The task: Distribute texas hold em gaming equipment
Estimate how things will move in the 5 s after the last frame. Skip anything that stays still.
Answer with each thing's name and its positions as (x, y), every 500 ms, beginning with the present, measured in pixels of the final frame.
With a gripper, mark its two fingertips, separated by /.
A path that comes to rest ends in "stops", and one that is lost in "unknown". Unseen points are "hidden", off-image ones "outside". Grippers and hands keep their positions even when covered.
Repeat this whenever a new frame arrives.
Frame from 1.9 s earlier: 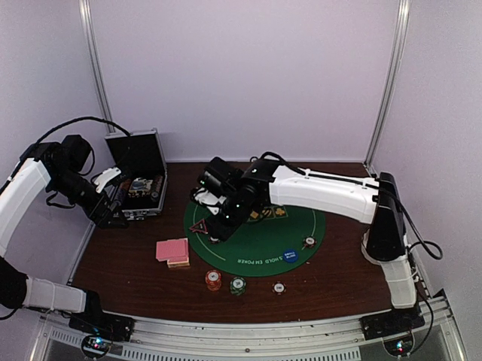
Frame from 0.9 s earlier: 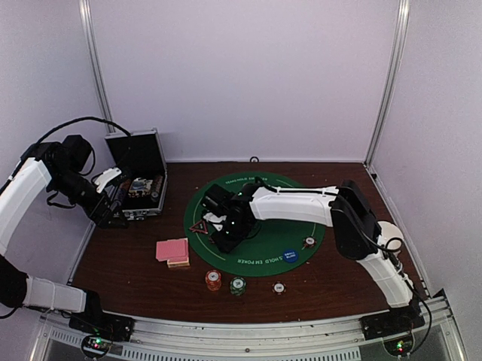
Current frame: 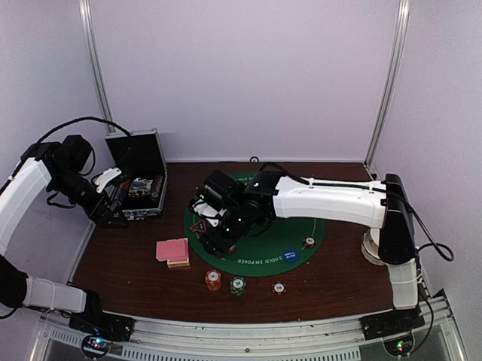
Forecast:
red poker chip stack: (213, 278) hidden hidden hidden hidden hidden hidden hidden hidden (278, 193) hidden
robot's right gripper: (208, 251)/(225, 233) (207, 282)/(221, 262) (208, 284)/(219, 269) (208, 287)/(217, 273) (208, 285)/(215, 274) (211, 262)/(219, 252) (266, 186)/(277, 182) (277, 193)/(286, 190) (272, 195)/(286, 191) (267, 191)/(283, 185) (211, 254)/(228, 233)

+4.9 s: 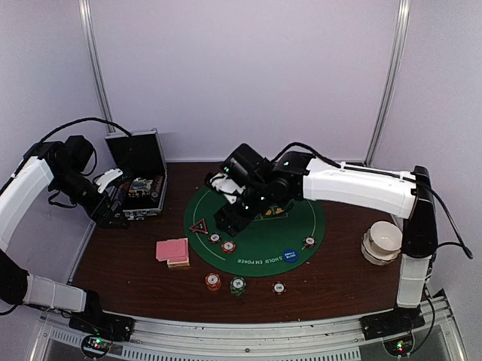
red poker chip stack: (213, 281) hidden hidden hidden hidden hidden hidden hidden (276, 256) stops
robot's right gripper: (220, 226)/(239, 208) (208, 291)/(221, 269) (206, 288)/(217, 270) (209, 286)/(217, 272) (209, 285)/(216, 275) (217, 255)/(225, 246) (268, 258)/(277, 251) (270, 260)/(279, 253) (259, 249)/(273, 237) (229, 285)/(243, 265) (234, 293)/(244, 277)

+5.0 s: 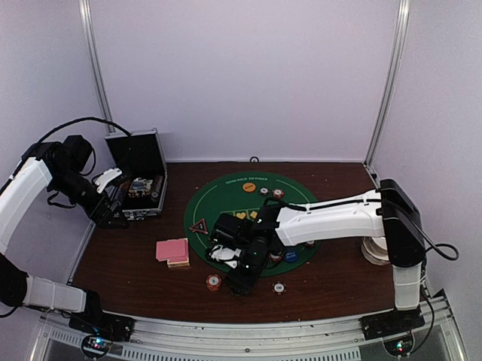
robot's right gripper: (234, 293)/(244, 277) (235, 292)/(242, 281) (233, 292)/(242, 277) (230, 293)/(240, 276) (231, 295)/(240, 280) (232, 295)/(240, 280) (232, 293)/(239, 281) (230, 282)/(236, 270) (215, 224)/(224, 215) (220, 229)/(228, 222) (216, 232)/(227, 223)

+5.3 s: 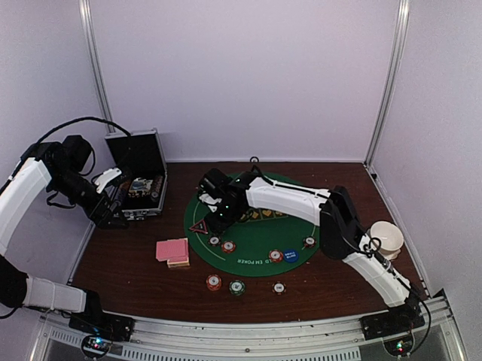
green poker chip stack: (237, 287) (237, 287) hidden hidden hidden hidden hidden hidden hidden (254, 202) (254, 202)
robot's right gripper: (214, 230)/(226, 220) (216, 239)/(232, 223) (228, 289)/(241, 268) (231, 293)/(241, 276) (234, 290)/(240, 279) (233, 278)/(240, 267) (250, 205)/(259, 198) (252, 204)/(261, 199) (250, 202)/(261, 197) (249, 199)/(264, 191) (233, 269)/(249, 249)

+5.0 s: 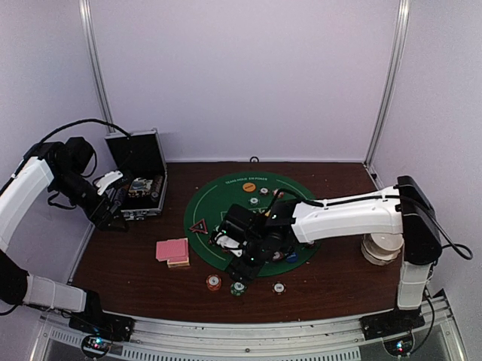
green poker chip stack: (238, 287) hidden hidden hidden hidden hidden hidden hidden (293, 240) stops
robot's left gripper: (116, 215)/(128, 229) (116, 215)/(128, 229) (116, 215)/(128, 229) (116, 215)/(128, 229) (116, 215)/(128, 229) (118, 220)/(130, 233) (125, 227)/(135, 243) (139, 239)/(146, 259) (154, 239)/(158, 261) (161, 237)/(161, 262) (162, 240)/(162, 264)
robot's right gripper: (234, 277)/(249, 256) (234, 298)/(247, 277) (235, 296)/(243, 282) (236, 291)/(242, 281) (248, 252)/(256, 243) (281, 235)/(290, 228) (288, 243)/(298, 236) (284, 239)/(302, 228) (276, 209)/(303, 200) (273, 211)/(300, 204) (272, 212)/(299, 205)

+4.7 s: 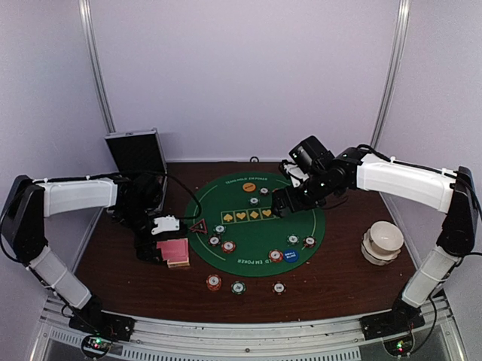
red-backed card deck: (171, 250) (171, 250) (171, 250) (171, 250) (172, 250) (173, 250) (174, 249) (175, 240) (180, 220) (181, 216) (183, 215)
robot's left gripper: (162, 238)/(161, 263) (163, 240)/(162, 264) (163, 241)/(163, 265) (164, 243)/(163, 267) (164, 244)/(163, 267) (165, 247)/(164, 263) (164, 246)/(164, 263) (164, 236)/(164, 254) (168, 219)/(170, 236) (171, 217)/(172, 235) (171, 214)/(173, 232)
robot's right gripper: (273, 211)/(300, 204) (272, 212)/(299, 205) (271, 211)/(298, 204) (271, 211)/(298, 204) (271, 211)/(297, 205) (271, 212)/(295, 206) (271, 212)/(293, 207) (263, 208)/(284, 206) (223, 212)/(243, 218) (199, 213)/(213, 226) (194, 210)/(205, 224)

